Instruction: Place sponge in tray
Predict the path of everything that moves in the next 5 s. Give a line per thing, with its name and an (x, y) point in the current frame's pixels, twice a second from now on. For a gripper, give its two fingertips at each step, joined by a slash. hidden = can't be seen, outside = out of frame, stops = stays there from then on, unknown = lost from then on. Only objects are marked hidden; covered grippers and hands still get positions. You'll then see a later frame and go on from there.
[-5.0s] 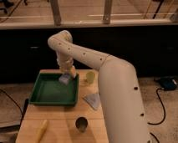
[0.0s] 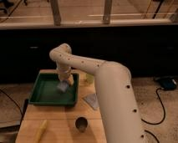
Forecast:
robot's right gripper: (67, 85)/(64, 84) (66, 85)/(64, 85) (67, 86)/(63, 85) (66, 86)/(63, 85) (67, 87)/(62, 85) stops

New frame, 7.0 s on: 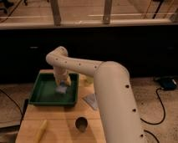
blue-gray sponge: (62, 88) (60, 88) (64, 90) (66, 89) stops
robot's right gripper: (67, 87)/(60, 87) (71, 87)/(55, 86) stops

